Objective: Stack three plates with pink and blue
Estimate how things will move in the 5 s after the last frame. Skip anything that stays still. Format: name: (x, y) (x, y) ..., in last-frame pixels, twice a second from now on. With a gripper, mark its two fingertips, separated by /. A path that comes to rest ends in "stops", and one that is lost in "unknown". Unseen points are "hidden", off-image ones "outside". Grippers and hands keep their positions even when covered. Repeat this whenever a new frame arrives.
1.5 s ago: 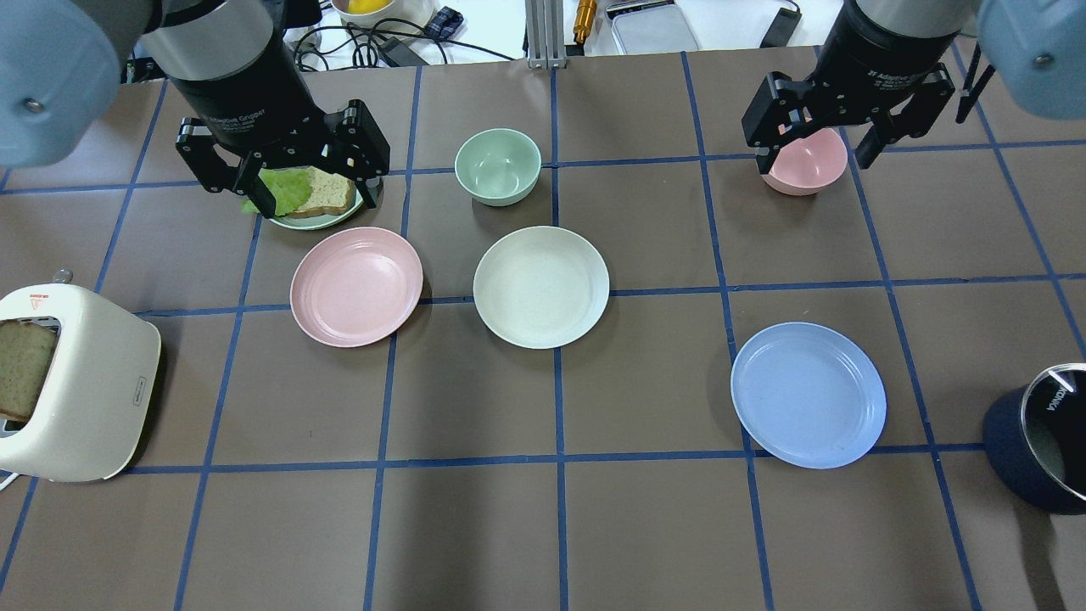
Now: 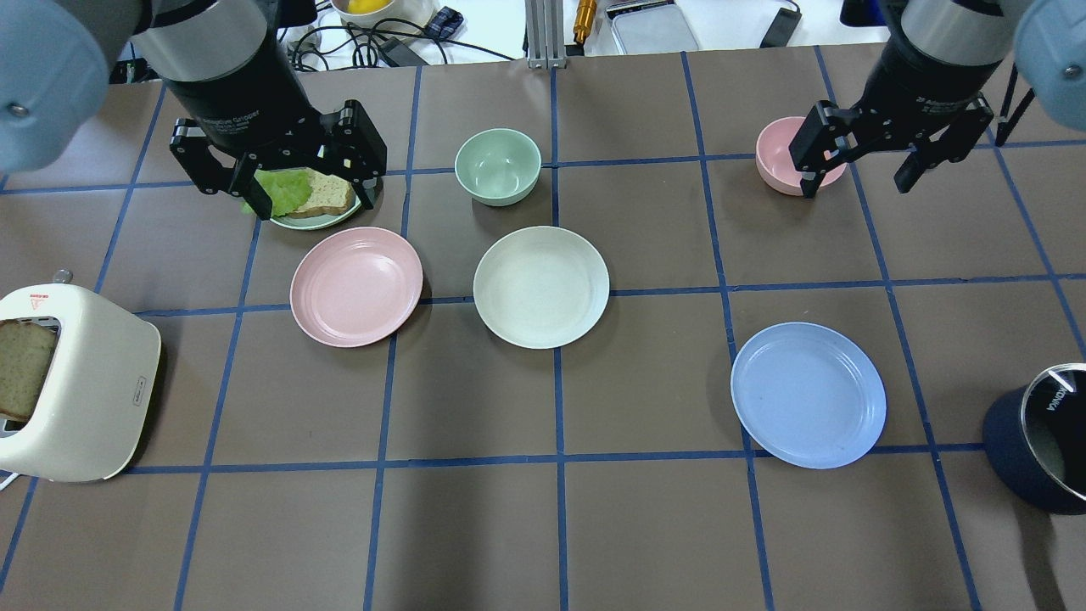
pink plate: (356, 287) (356, 287) (356, 287) (356, 287) (356, 287) (356, 287) (373, 290) (446, 274) (520, 278) (540, 286) (541, 285)
blue plate: (808, 394) (808, 394) (808, 394) (808, 394) (808, 394) (808, 394) (799, 388) (802, 375) (815, 346) (827, 309) (830, 281)
robot's left gripper: (274, 213)/(367, 203) (278, 216)/(370, 206) (295, 229)/(382, 220) (348, 274)/(419, 268) (377, 300)/(434, 298) (407, 304)/(428, 304) (431, 286)/(438, 286) (502, 253)/(505, 252) (589, 251)/(592, 250) (596, 266)/(609, 265) (545, 240)/(600, 233)
robot's right gripper: (810, 192)/(896, 188) (871, 248)/(951, 250) (866, 327)/(935, 329) (843, 373)/(908, 374) (840, 382)/(904, 384) (837, 381)/(893, 384) (853, 383)/(870, 384) (864, 374)/(869, 374) (885, 340)/(888, 340) (905, 302)/(908, 302) (905, 275)/(908, 275)

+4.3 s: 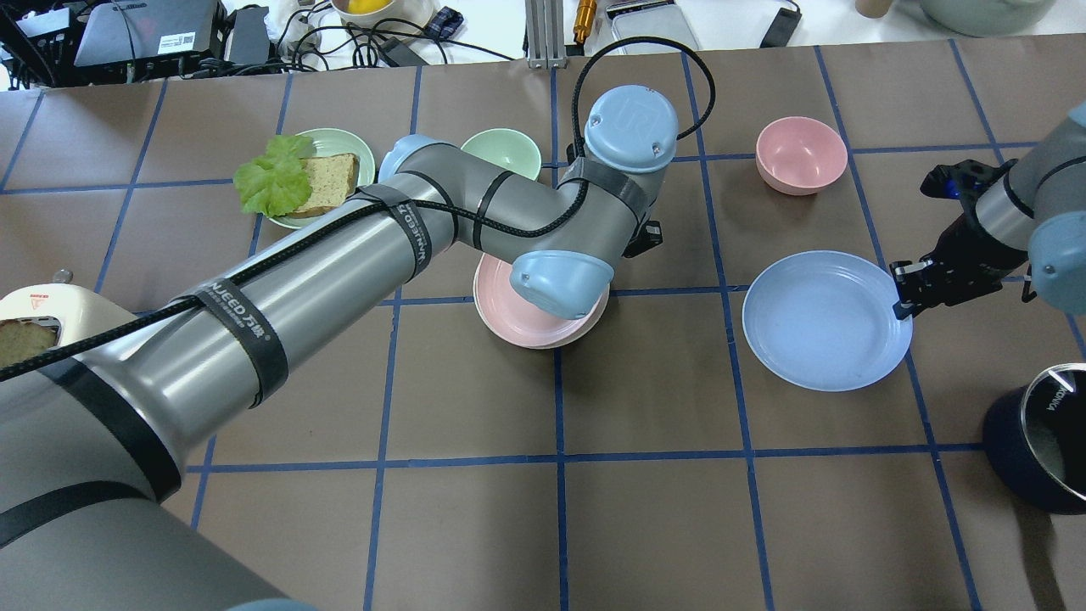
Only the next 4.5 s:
blue plate: (826, 319) (829, 291) (783, 271) (681, 262) (603, 267) (570, 273) (559, 277) (548, 280) stops
robot's left gripper: (601, 261)/(605, 261) (574, 257)/(616, 251) (476, 225)/(545, 220) (367, 232)/(449, 232) (293, 239)/(383, 233) (269, 223)/(358, 210) stops
robot's right gripper: (898, 314)/(901, 314) (911, 285)/(914, 285) (860, 265)/(863, 265) (752, 259)/(755, 260) (660, 274)/(663, 274) (636, 278)/(639, 279) (620, 285)/(623, 286) (601, 274)/(627, 282) (651, 186)/(720, 196) (760, 159)/(842, 156)

